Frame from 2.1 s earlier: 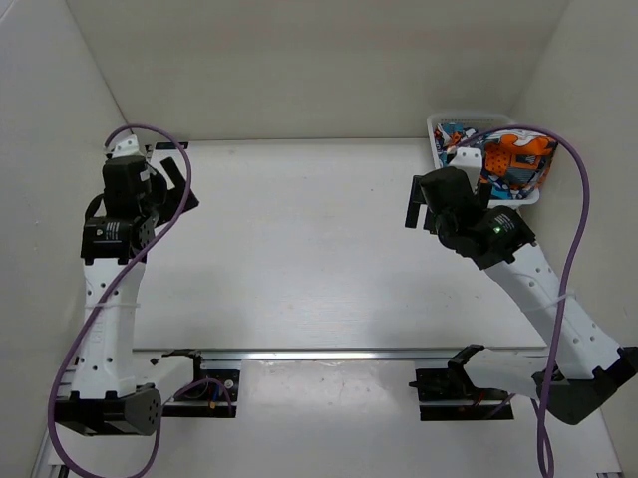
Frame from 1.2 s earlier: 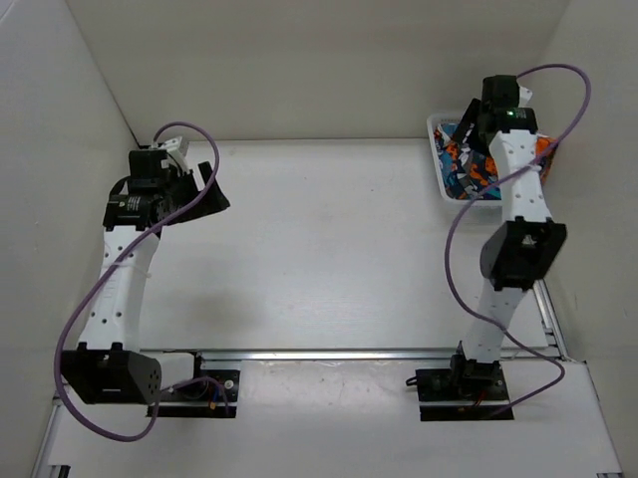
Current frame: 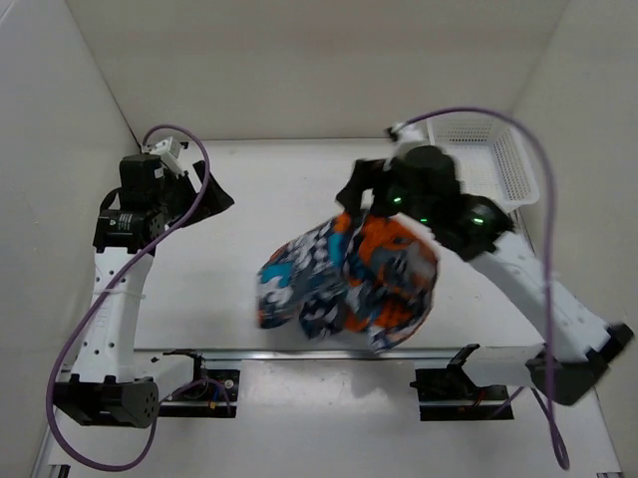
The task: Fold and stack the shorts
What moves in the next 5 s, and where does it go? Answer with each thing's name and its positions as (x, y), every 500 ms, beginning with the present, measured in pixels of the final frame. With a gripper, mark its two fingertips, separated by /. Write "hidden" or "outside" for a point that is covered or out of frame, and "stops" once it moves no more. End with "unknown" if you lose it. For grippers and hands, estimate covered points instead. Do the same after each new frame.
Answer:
orange and blue patterned shorts: (351, 281) (294, 311) (297, 303) (320, 227) (329, 206) (324, 229) (321, 229) (305, 229) (275, 235) (275, 235) (280, 233)
robot's left gripper: (201, 212)/(231, 199) (235, 250)/(265, 242) (251, 277)/(278, 266) (295, 179)/(295, 179) (262, 138)/(284, 129) (258, 226)/(269, 222) (290, 276)/(290, 276) (266, 229)/(266, 229) (244, 236)/(244, 236) (255, 304)/(278, 295) (270, 304)/(270, 304)
robot's right gripper: (338, 195)/(371, 190) (369, 231)/(403, 231) (336, 310)/(345, 308) (341, 174)/(341, 174) (309, 258)/(337, 245) (372, 227)/(389, 228) (412, 261)/(440, 274) (357, 294)/(357, 294) (335, 247)/(359, 250) (381, 220)/(399, 232) (361, 222)/(364, 224)

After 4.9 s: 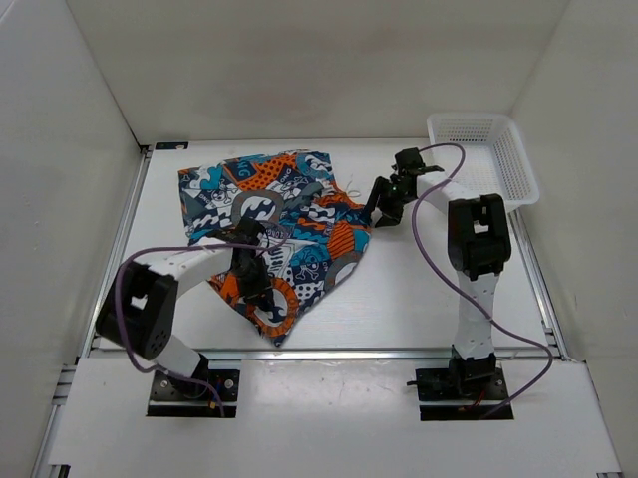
orange and blue patterned shorts: (275, 235) (305, 225) (338, 219) (339, 221) (339, 221) (339, 220) (331, 192) (322, 168) (334, 209) (336, 215) (336, 215)
robot's left gripper: (266, 306)/(273, 303) (274, 260)/(274, 260) (260, 232)/(288, 225) (236, 290)/(263, 275) (253, 294)/(267, 285) (263, 275)/(263, 275) (264, 246)/(264, 246) (230, 161)/(230, 161) (232, 275)/(244, 268) (234, 297)/(258, 282) (258, 277)/(258, 277)
robot's right gripper: (361, 217)/(374, 225) (396, 252)/(396, 252) (407, 258)/(425, 272) (413, 261)/(438, 280) (415, 268)/(440, 287) (408, 277)/(428, 294) (410, 255)/(410, 255) (428, 171)/(428, 171) (417, 261)/(439, 275) (413, 281)/(434, 296) (404, 274)/(419, 288)

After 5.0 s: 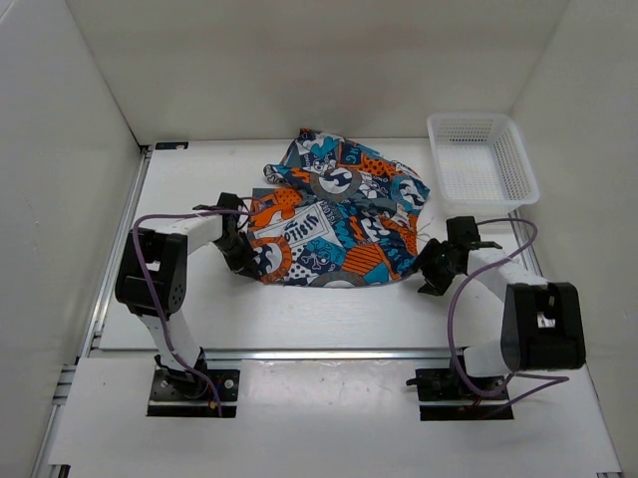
orange and blue patterned shorts: (336, 215) (339, 199) (332, 223) (326, 248) (327, 257) (312, 234) (319, 254) (326, 264) (327, 265) (328, 262) (311, 246)
robot's left gripper: (258, 277)/(258, 277) (260, 240)/(260, 240) (205, 116)/(205, 116) (159, 132)/(159, 132) (235, 148)/(235, 148) (225, 145)/(225, 145) (245, 232)/(245, 232) (261, 316)/(273, 311) (248, 310)/(277, 296) (268, 295)/(271, 294) (234, 239)/(259, 226)
robot's right gripper: (404, 274)/(419, 288) (412, 231)/(412, 231) (472, 141)/(472, 141) (486, 170)/(486, 170) (421, 193)/(421, 193) (386, 177)/(386, 177) (403, 215)/(403, 215) (418, 234)/(419, 235) (407, 235)/(433, 248) (405, 258)/(405, 258) (393, 262)/(404, 271)

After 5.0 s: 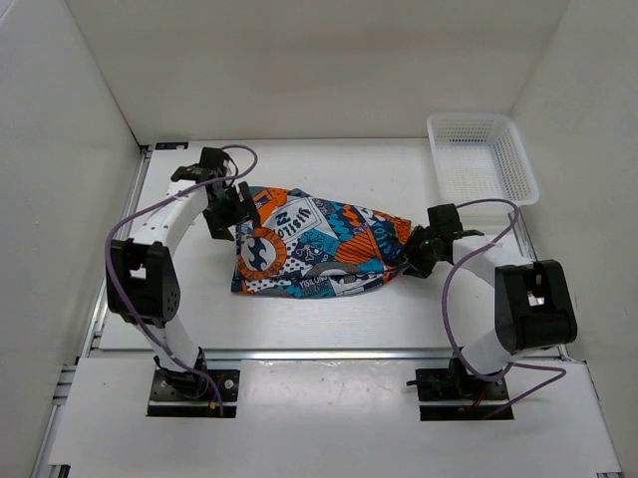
orange and blue patterned shorts: (311, 246) (315, 247) (316, 246) (318, 244) (320, 249) (321, 252) (321, 252) (315, 252) (314, 252) (313, 252) (323, 251)
robot's left gripper: (234, 239)/(259, 226) (241, 265)/(250, 262) (248, 267)/(248, 267) (244, 224)/(244, 224) (244, 295)/(252, 290) (231, 255)/(257, 242) (240, 266)/(253, 259) (240, 259)/(240, 259) (224, 254)/(239, 245) (240, 262)/(240, 262) (272, 271)/(272, 271)
robot's right gripper: (393, 262)/(404, 271) (404, 256)/(417, 264) (412, 257)/(414, 258) (417, 225)/(417, 225) (421, 255)/(423, 257) (414, 242)/(443, 254) (395, 250)/(423, 260) (404, 258)/(404, 258) (389, 253)/(412, 262) (399, 261)/(399, 261) (401, 222)/(401, 222)

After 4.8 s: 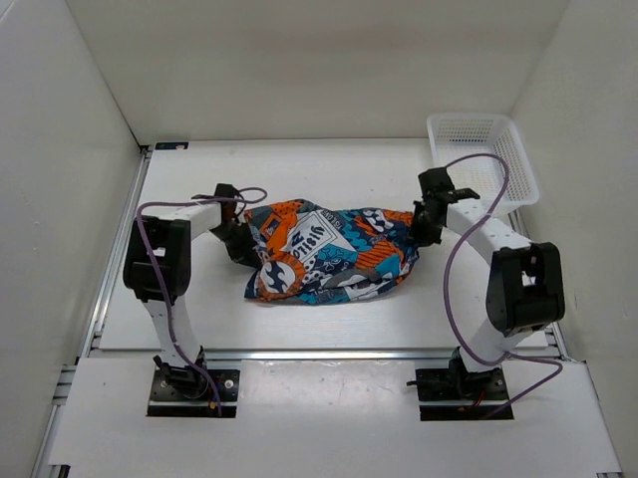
orange and blue patterned shorts: (327, 252) (318, 250) (306, 255) (299, 255) (290, 262) (285, 263) (284, 259) (284, 259) (284, 259) (282, 258) (270, 259)
robot's left gripper: (261, 268)/(261, 268) (266, 268)/(266, 268) (238, 261)/(238, 261) (243, 261)/(243, 261) (244, 260)/(244, 260) (242, 260)/(242, 260) (217, 223)/(217, 223) (267, 258)/(276, 255) (272, 269)/(272, 269) (252, 241)/(252, 241) (224, 277)/(233, 272)
robot's right gripper: (412, 245)/(412, 245) (369, 214)/(369, 214) (364, 225)/(364, 225) (345, 219)/(345, 219) (284, 238)/(284, 238) (243, 258)/(273, 245) (330, 229)/(331, 229) (340, 249)/(350, 248) (342, 248)/(359, 247) (352, 245)/(370, 245) (350, 253)/(366, 251)

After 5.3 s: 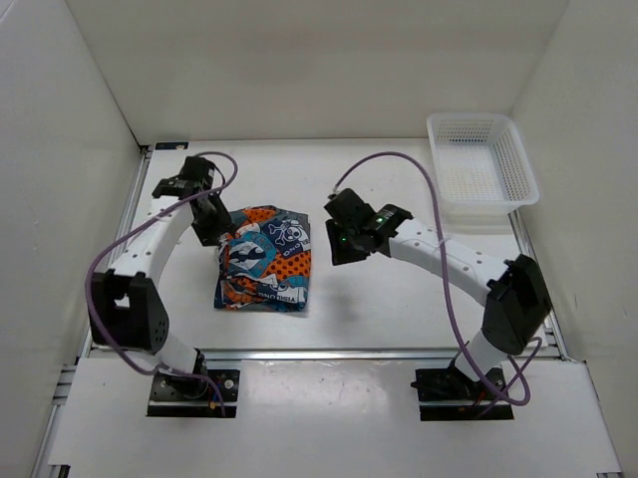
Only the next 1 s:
robot's left gripper: (221, 244)/(234, 237) (244, 257)/(248, 254) (225, 200)/(248, 191)
robot's right gripper: (333, 261)/(341, 260) (291, 286)/(291, 286) (326, 218)/(361, 216)

